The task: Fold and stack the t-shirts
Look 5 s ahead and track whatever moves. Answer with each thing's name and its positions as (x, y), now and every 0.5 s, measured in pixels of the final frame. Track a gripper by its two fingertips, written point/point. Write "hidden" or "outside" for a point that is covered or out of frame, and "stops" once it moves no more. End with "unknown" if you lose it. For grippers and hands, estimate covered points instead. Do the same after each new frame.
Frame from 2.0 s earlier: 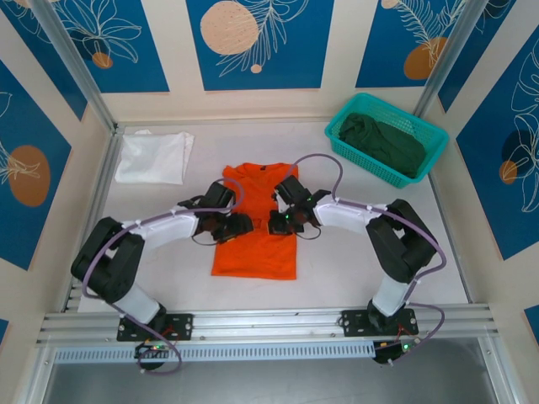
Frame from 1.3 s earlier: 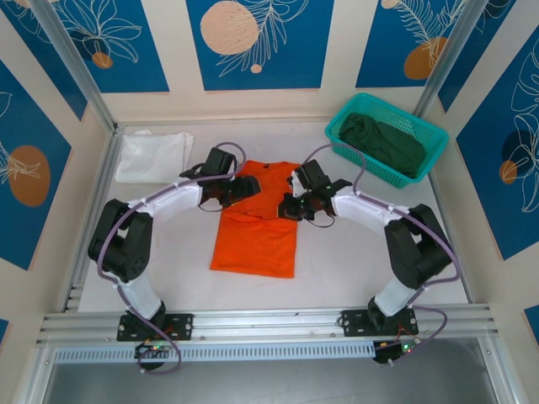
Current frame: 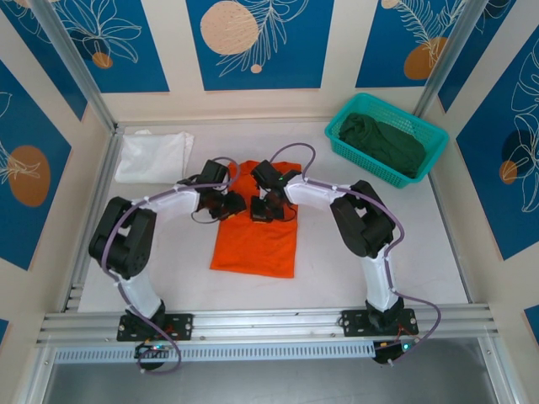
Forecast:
orange t-shirt: (258, 220) (258, 220) (258, 220) (258, 220) (258, 226) (259, 240) (259, 244) (257, 231) (255, 218) (255, 215) (257, 213)
robot's left gripper: (236, 213)/(243, 209) (220, 201)/(232, 195) (203, 259)/(219, 252) (211, 273)/(224, 266) (218, 265)/(219, 265) (215, 286)/(215, 286) (224, 253)/(224, 253) (234, 205)/(234, 205) (224, 188)/(230, 182) (218, 167)/(227, 161) (242, 188)/(245, 187)
robot's right gripper: (257, 220)/(257, 220) (275, 206)/(281, 207) (293, 259)/(307, 265) (289, 273)/(303, 279) (291, 274)/(292, 274) (298, 296)/(298, 296) (303, 265)/(304, 265) (297, 203)/(297, 203) (295, 189)/(299, 194) (285, 185)/(293, 192) (277, 197)/(280, 199)

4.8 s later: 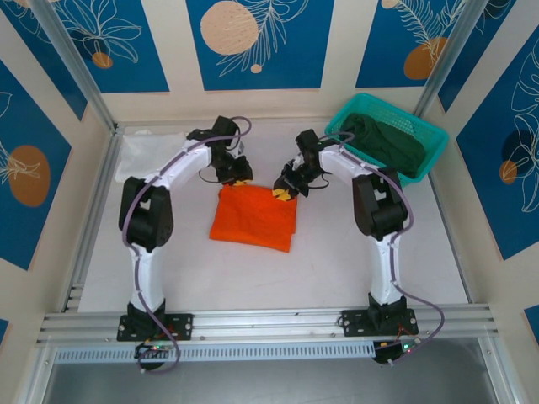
orange t-shirt: (255, 215) (261, 208) (261, 207) (260, 207) (261, 204) (263, 188) (228, 171) (195, 155) (168, 147) (152, 156) (152, 156)
robot's left gripper: (245, 182)/(249, 181) (238, 176)/(246, 174) (218, 179)/(242, 177) (222, 205)/(243, 205) (235, 201)/(242, 202) (237, 181)/(238, 181) (205, 157)/(206, 158) (174, 132)/(175, 133) (147, 121)/(148, 121) (99, 145)/(128, 152) (113, 133)/(143, 119)
robot's right gripper: (274, 194)/(277, 197) (275, 185)/(284, 192) (281, 158)/(301, 175) (329, 161)/(345, 182) (324, 177)/(341, 197) (322, 190)/(340, 210) (318, 197)/(336, 218) (304, 193)/(324, 213) (292, 187)/(314, 206) (290, 182)/(313, 201) (299, 170)/(326, 185)

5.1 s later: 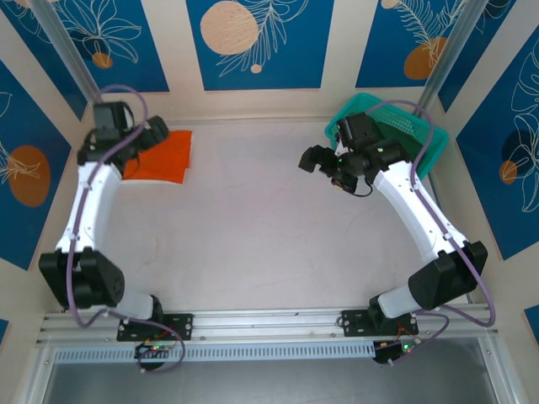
robot's left gripper: (132, 144)/(160, 129) (120, 213)/(151, 198) (120, 227)/(149, 210) (134, 205)/(163, 197) (141, 205)/(170, 199) (156, 192)/(185, 192) (162, 191)/(191, 193) stops
robot's right gripper: (305, 167)/(333, 181) (317, 185)/(347, 189) (329, 190)/(356, 193) (341, 189)/(367, 191) (338, 200)/(364, 199) (337, 193)/(362, 191) (328, 190)/(351, 185) (336, 193)/(362, 190) (338, 187)/(364, 185) stops

